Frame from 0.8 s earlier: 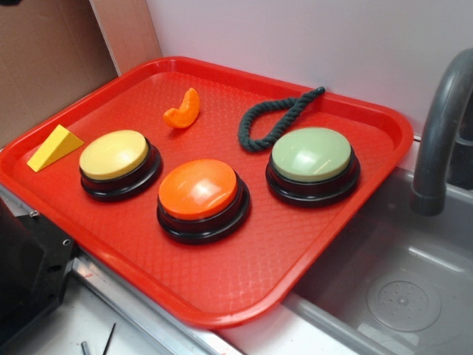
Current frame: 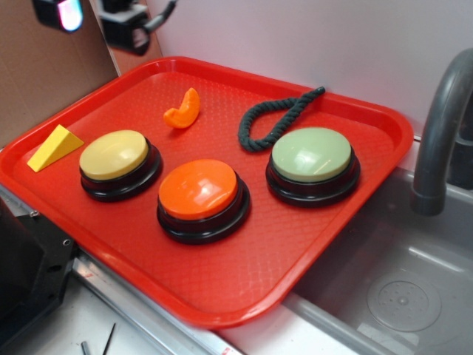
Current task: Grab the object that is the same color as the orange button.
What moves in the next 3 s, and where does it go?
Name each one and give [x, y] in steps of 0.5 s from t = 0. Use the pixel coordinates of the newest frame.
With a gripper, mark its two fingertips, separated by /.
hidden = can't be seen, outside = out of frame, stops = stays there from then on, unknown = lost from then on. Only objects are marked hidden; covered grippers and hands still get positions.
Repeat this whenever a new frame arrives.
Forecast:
orange toy fruit slice: [183, 110] [183, 110] [183, 110] [183, 110] [178, 104] [164, 89] [150, 75]
robot's right gripper: [75, 25]/[128, 41] [143, 88]/[192, 95] [153, 110]/[197, 117] [154, 128]/[198, 131] [175, 125]/[219, 128] [189, 126]/[215, 127] [159, 103]/[183, 102]

